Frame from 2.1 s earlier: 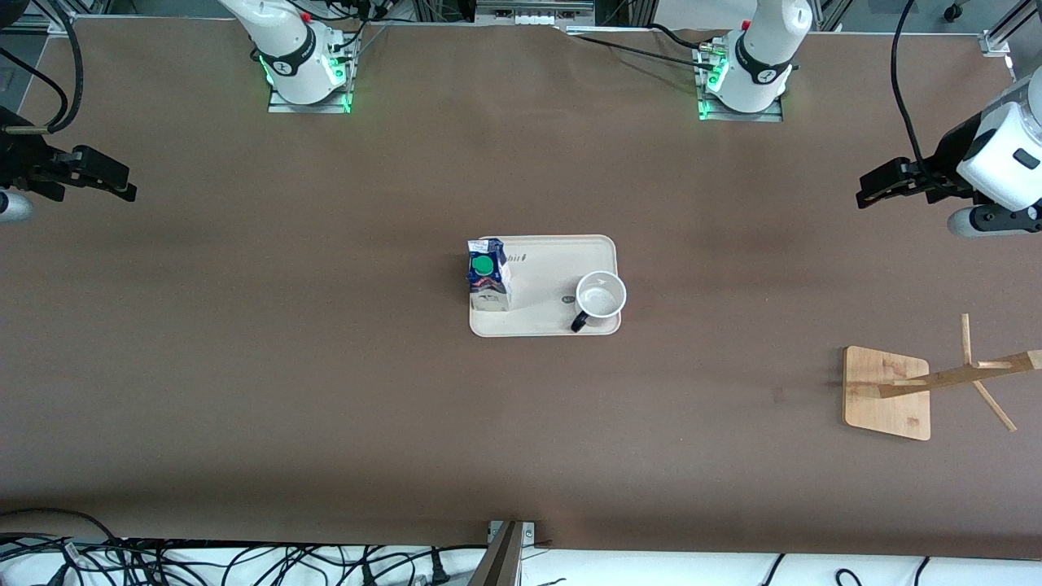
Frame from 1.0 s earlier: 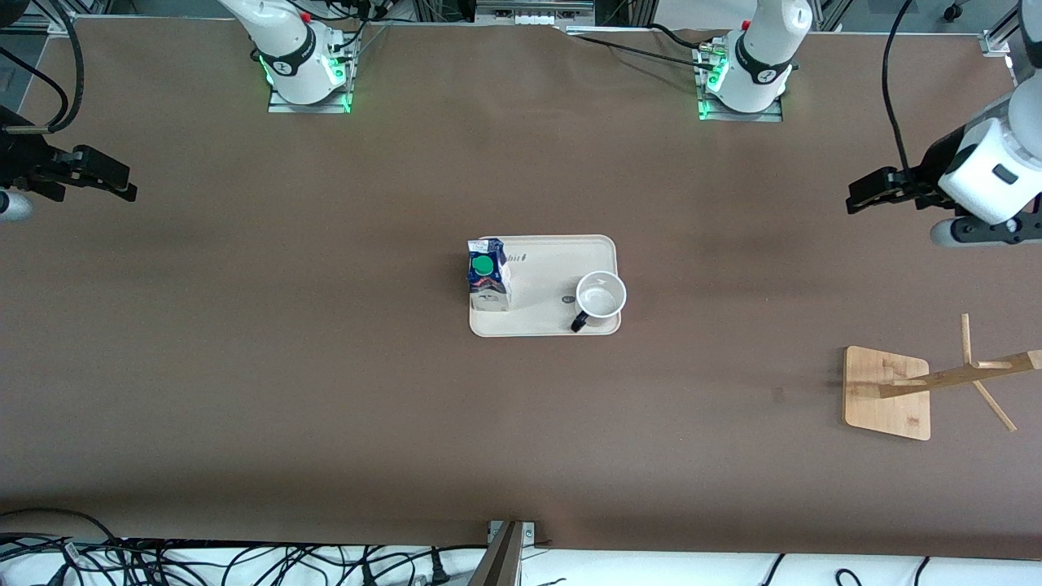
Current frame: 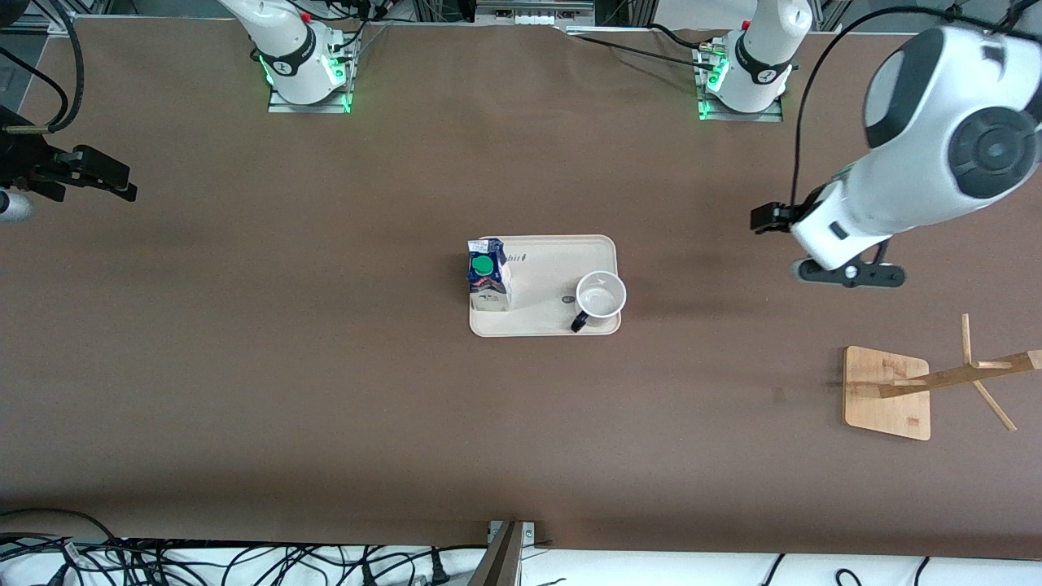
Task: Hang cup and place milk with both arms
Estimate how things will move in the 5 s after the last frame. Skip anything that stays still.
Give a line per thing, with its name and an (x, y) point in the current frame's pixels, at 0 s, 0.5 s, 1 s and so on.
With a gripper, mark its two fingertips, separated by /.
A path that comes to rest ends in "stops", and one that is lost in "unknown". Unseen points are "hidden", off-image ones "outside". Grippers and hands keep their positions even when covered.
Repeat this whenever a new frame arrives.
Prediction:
robot's left gripper: (760, 228)/(818, 231) (685, 263)/(736, 272) (650, 274)/(698, 286) (626, 278)/(672, 292) (617, 285)/(661, 298) (610, 289)/(654, 301) (602, 289)/(645, 300) (599, 293)/(641, 304) (593, 296)/(635, 304) (603, 298)/(627, 303) (614, 294)/(616, 295)

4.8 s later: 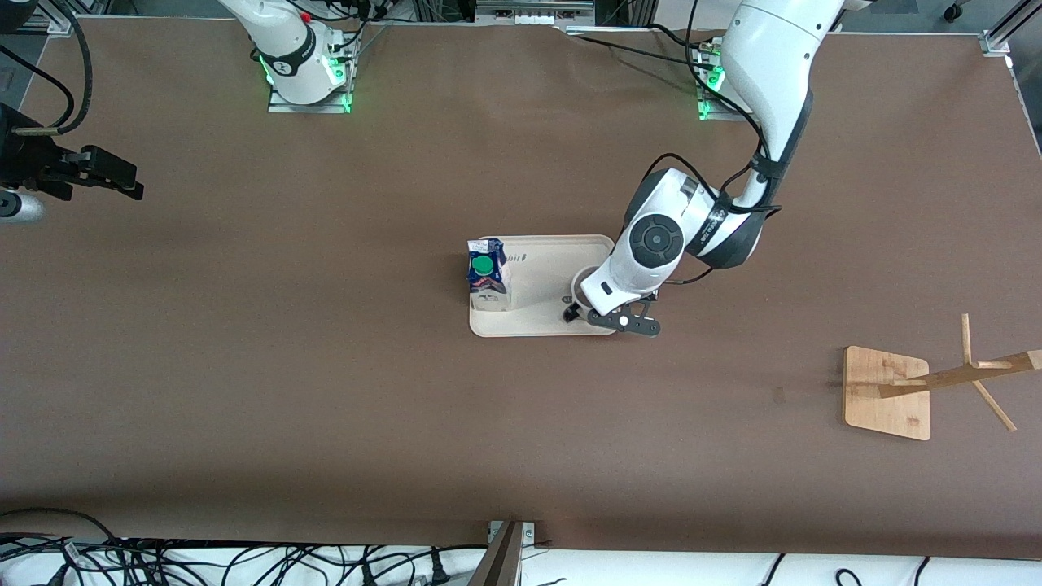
white smiley mug: (594, 291) (596, 284) (620, 264) (678, 255) (783, 283) (850, 322) (856, 334) (879, 334) (908, 330) (919, 330) (936, 326)
blue and white milk carton: (487, 275) (487, 275) (487, 275) (487, 275) (487, 275) (487, 275) (486, 274) (463, 273) (340, 283) (253, 293) (254, 292)
robot's left gripper: (613, 295)/(619, 296) (615, 288)/(618, 288) (641, 267)/(644, 268) (701, 252)/(704, 252) (813, 284)/(817, 284) (868, 325)/(871, 326) (865, 333)/(866, 333) (877, 332)/(877, 332) (917, 328)/(918, 328) (923, 329)/(924, 329) (940, 325)/(940, 325)
robot's right gripper: (72, 194)/(138, 193) (91, 193)/(154, 192) (193, 233)/(252, 226) (333, 279)/(381, 280) (442, 271)/(492, 275) (463, 262)/(511, 263) (473, 269)/(500, 269) (463, 258)/(482, 258) (326, 261)/(347, 266) (210, 283)/(231, 284) (228, 288)/(246, 288)

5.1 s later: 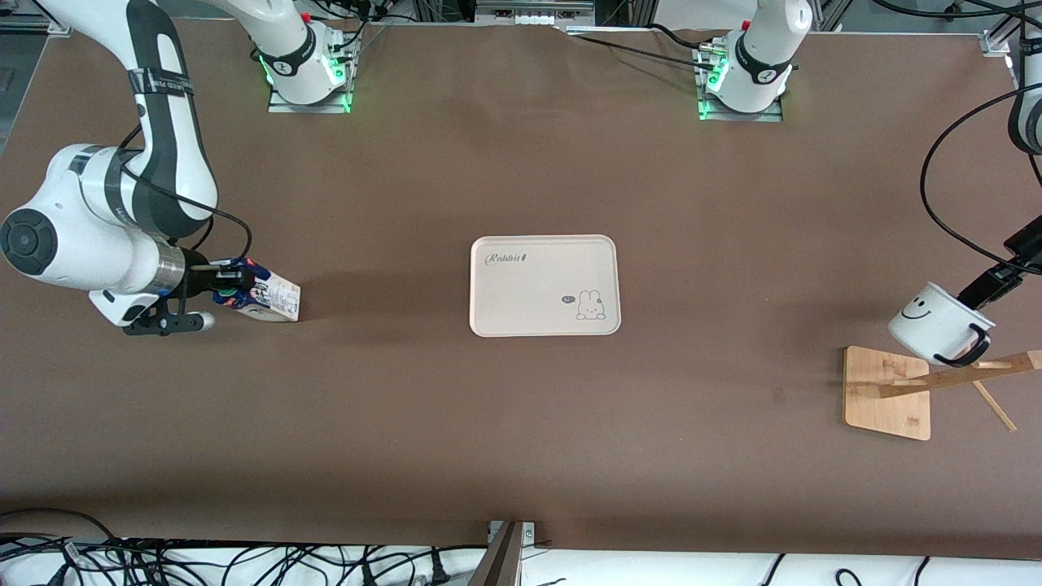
white smiley mug: (939, 326) (945, 324) (949, 327) (953, 338) (962, 343) (964, 353) (960, 377) (955, 375) (954, 363) stops
robot's left gripper: (941, 323)/(941, 323) (932, 318)/(932, 318) (953, 325)/(953, 325) (950, 337)/(950, 337) (966, 338)/(966, 338) (965, 341)/(965, 341) (969, 337)/(973, 341) (997, 314)/(997, 317) (990, 288)/(1015, 292) (962, 252)/(1015, 261) (841, 219)/(898, 242)
robot's right gripper: (230, 286)/(248, 285) (223, 281)/(257, 276) (193, 276)/(240, 268) (107, 238)/(167, 228) (97, 229)/(161, 216) (102, 207)/(166, 204) (70, 191)/(137, 190) (57, 186)/(121, 188) stops

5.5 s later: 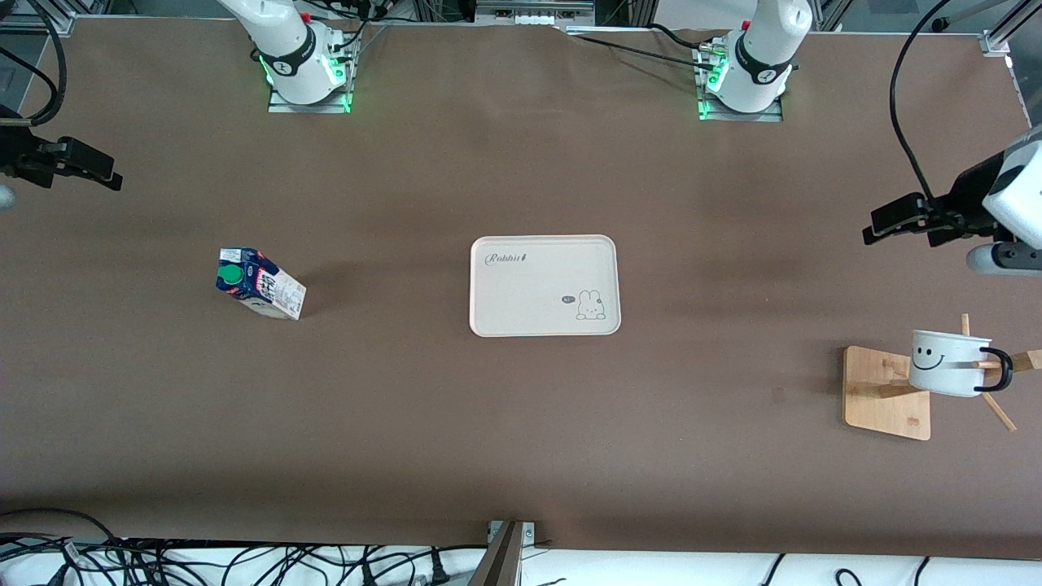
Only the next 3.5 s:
robot's left gripper: (865, 239)/(925, 241) (868, 216)/(934, 220) (851, 210)/(920, 216) (854, 205)/(919, 202) (876, 198)/(937, 188) (887, 187)/(949, 176) (888, 187)/(955, 175) (891, 187)/(958, 175)

